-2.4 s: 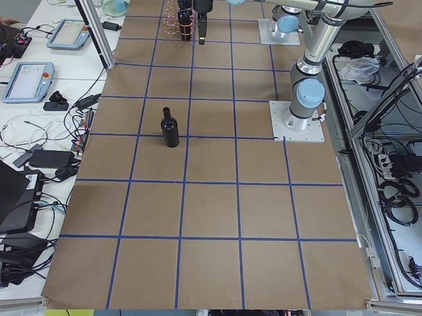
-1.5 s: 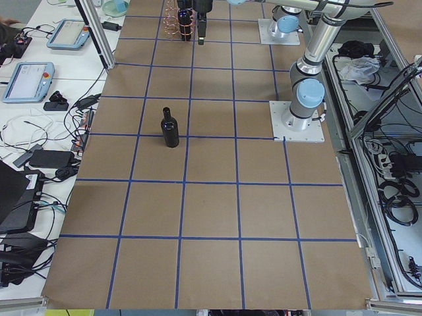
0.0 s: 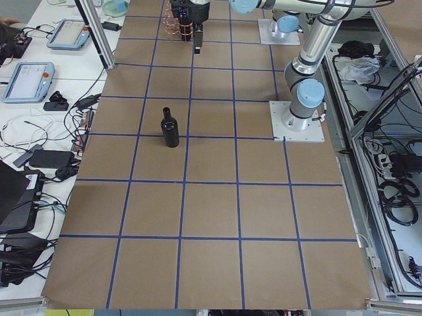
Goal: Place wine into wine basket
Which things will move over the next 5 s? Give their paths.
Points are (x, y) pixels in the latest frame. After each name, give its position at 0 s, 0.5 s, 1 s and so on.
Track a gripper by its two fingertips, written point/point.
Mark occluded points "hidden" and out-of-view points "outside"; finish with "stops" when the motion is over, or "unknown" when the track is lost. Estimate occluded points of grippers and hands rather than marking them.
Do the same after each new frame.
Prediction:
dark wine bottle: (169, 130) (169, 130) (169, 130) (169, 130) (169, 130) (169, 130) (170, 128) (172, 124) (174, 121) (182, 104) (193, 77)
robot's left gripper: (197, 53)/(196, 40) (193, 73)/(190, 58) (184, 97)/(179, 79) (167, 117)/(167, 100) (158, 123)/(160, 107) (163, 122)/(165, 106) (167, 121)/(168, 110) (169, 119)/(169, 113) (171, 116)/(172, 110) (180, 88)/(179, 83) (194, 63)/(192, 58)

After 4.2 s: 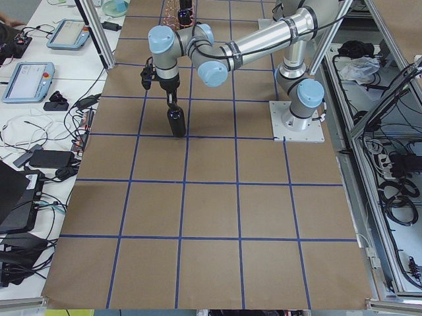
dark wine bottle: (175, 119) (187, 93) (197, 72) (206, 63) (214, 55) (218, 54) (220, 55) (221, 57) (222, 57) stops
robot's left gripper: (175, 108)/(175, 103) (186, 76)/(185, 71) (200, 54)/(197, 50) (211, 37)/(208, 33) (218, 37)/(215, 33) (220, 40)/(217, 36) (223, 43)/(220, 40) (223, 43)/(219, 39) (222, 43)/(219, 39) (223, 41)/(220, 38) (227, 44)/(223, 41)

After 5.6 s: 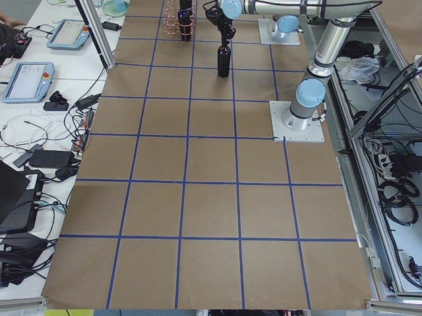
robot's left gripper: (227, 45)/(224, 42) (227, 43)/(218, 35) (219, 39)/(212, 29) (208, 38)/(207, 27) (203, 45)/(205, 32) (202, 52)/(204, 38) (203, 55)/(205, 41) stops
robot's right gripper: outside outside outside outside outside (209, 27)/(214, 17) (219, 44)/(223, 33) (222, 47)/(225, 36) stops

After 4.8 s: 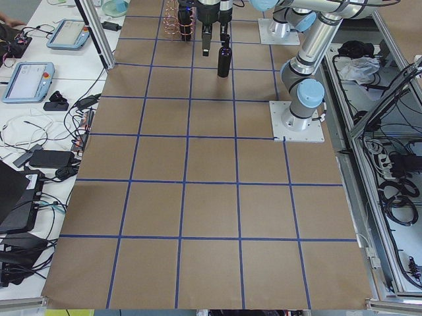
robot's right gripper: (224, 45)/(225, 39) (226, 45)/(226, 39) (227, 44)/(227, 39) (226, 42)/(226, 38) (220, 21)/(220, 17) outside outside outside outside outside outside

